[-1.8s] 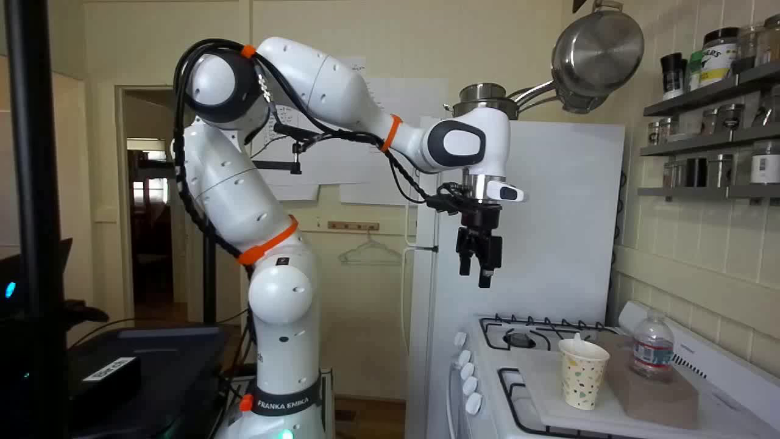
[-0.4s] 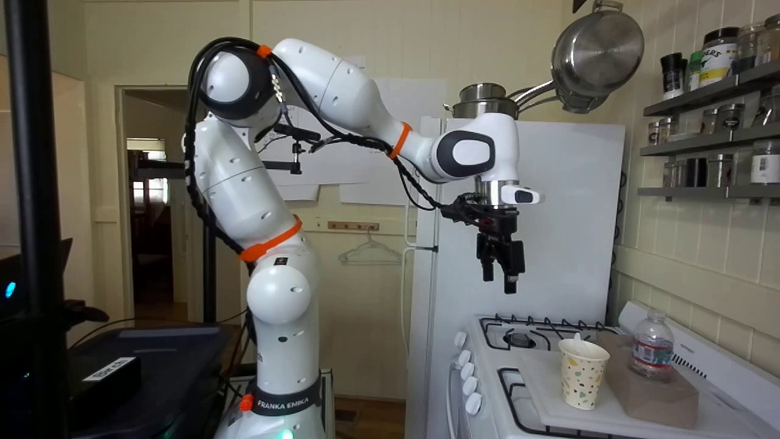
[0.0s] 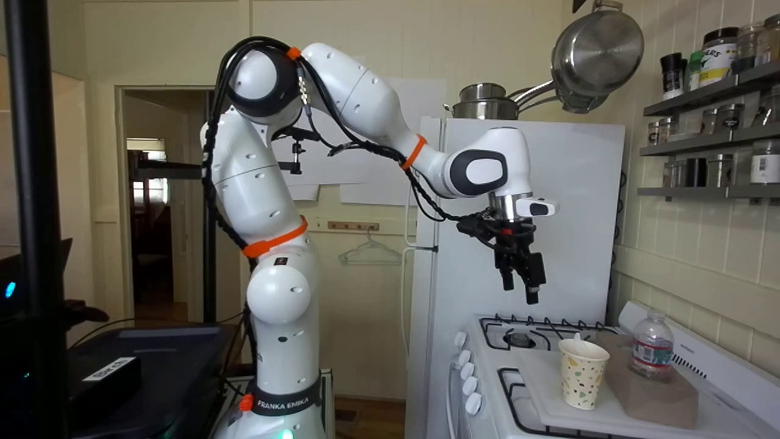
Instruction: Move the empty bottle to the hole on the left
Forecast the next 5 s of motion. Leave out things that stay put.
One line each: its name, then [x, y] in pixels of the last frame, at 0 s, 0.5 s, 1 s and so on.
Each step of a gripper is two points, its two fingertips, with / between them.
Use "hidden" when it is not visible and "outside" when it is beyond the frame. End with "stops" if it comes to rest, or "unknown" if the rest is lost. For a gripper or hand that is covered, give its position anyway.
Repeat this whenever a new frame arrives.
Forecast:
clear plastic water bottle: [652, 354] [652, 354] [652, 354] [652, 354] [652, 354] [653, 353] [654, 351] [656, 338] [659, 330] [667, 330] [673, 343]
brown cardboard box with holes: [647, 382] [647, 382] [647, 382] [647, 382] [647, 382] [648, 381] [649, 379] [651, 366] [653, 357] [661, 359] [667, 372]
gripper: [532, 304]/[510, 292] [554, 301]/[533, 289] [612, 313]/[592, 300] [656, 312]/[637, 299] [667, 319]/[655, 311] [663, 321]/[654, 315] [662, 320]/[655, 316] [665, 304]/[658, 300] [667, 293]/[659, 290] [674, 292]/[666, 288] [679, 304]/[670, 300]

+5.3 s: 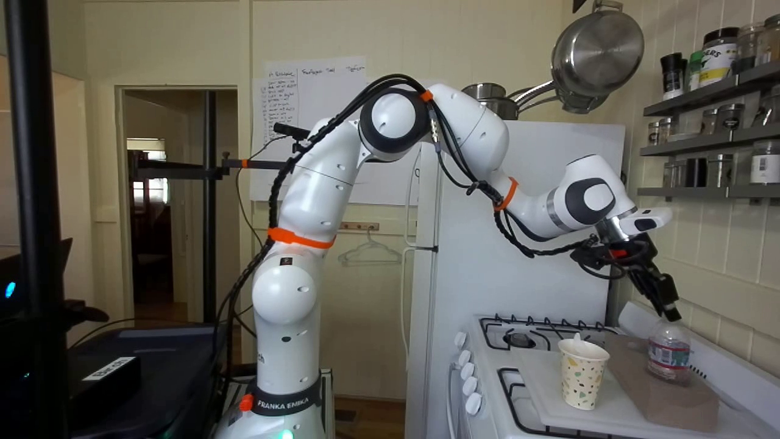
clear plastic water bottle: [669, 359] [669, 360] [670, 359] [670, 359] [670, 359] [670, 359] [670, 358] [667, 357] [668, 352] [670, 330] [671, 304]
brown cardboard box with holes: [662, 384] [662, 385] [662, 385] [662, 385] [662, 385] [662, 385] [662, 385] [661, 384] [662, 378] [664, 356] [666, 333]
gripper: [676, 320]/[668, 316] [679, 322]/[665, 316] [680, 324]/[654, 311] [672, 349]/[645, 330] [677, 363]/[648, 342] [669, 374]/[640, 352] [669, 371]/[639, 349] [676, 375]/[652, 358] [673, 370]/[658, 360] [677, 343]/[662, 334] [673, 316]/[660, 307]

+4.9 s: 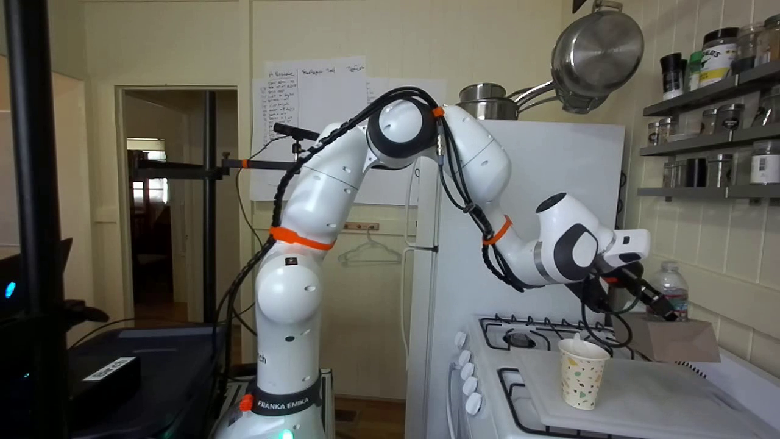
clear plastic water bottle: [668, 304] [679, 305] [691, 307] [698, 309] [690, 309] [687, 305] [690, 299] [684, 315] [676, 315] [670, 304] [661, 307]
brown cardboard box with holes: [662, 332] [678, 338] [694, 344] [706, 349] [702, 349] [698, 347] [692, 346] [680, 368] [675, 375] [682, 383] [682, 383]
gripper: [672, 319]/[659, 310] [701, 306]/[685, 299] [712, 312]/[694, 309] [710, 320]/[691, 321] [695, 323]/[677, 326] [693, 318]/[676, 316] [699, 297]/[684, 294] [691, 327]/[678, 321] [679, 323]/[667, 317] [682, 313]/[668, 305] [654, 313]/[642, 305]

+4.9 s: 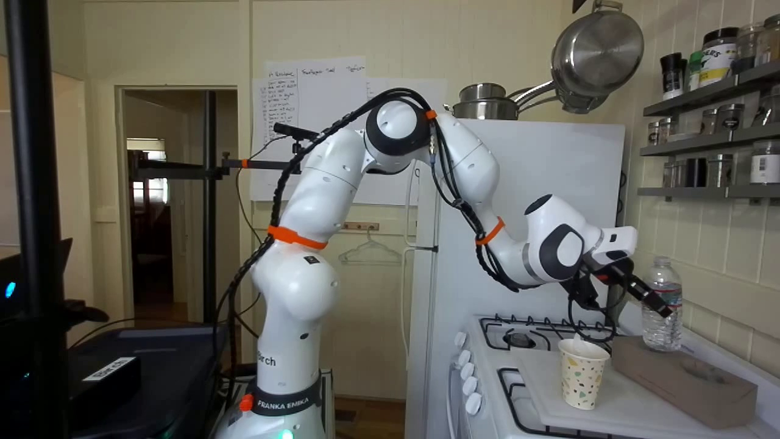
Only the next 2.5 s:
clear plastic water bottle: [662, 306] [659, 308] [657, 310] [657, 314] [655, 322] [651, 338]
gripper: [667, 314]/[655, 306] [641, 312]/[630, 303] [660, 316]/[648, 307] [661, 325]/[649, 316] [667, 327]/[647, 313] [671, 316]/[643, 298]

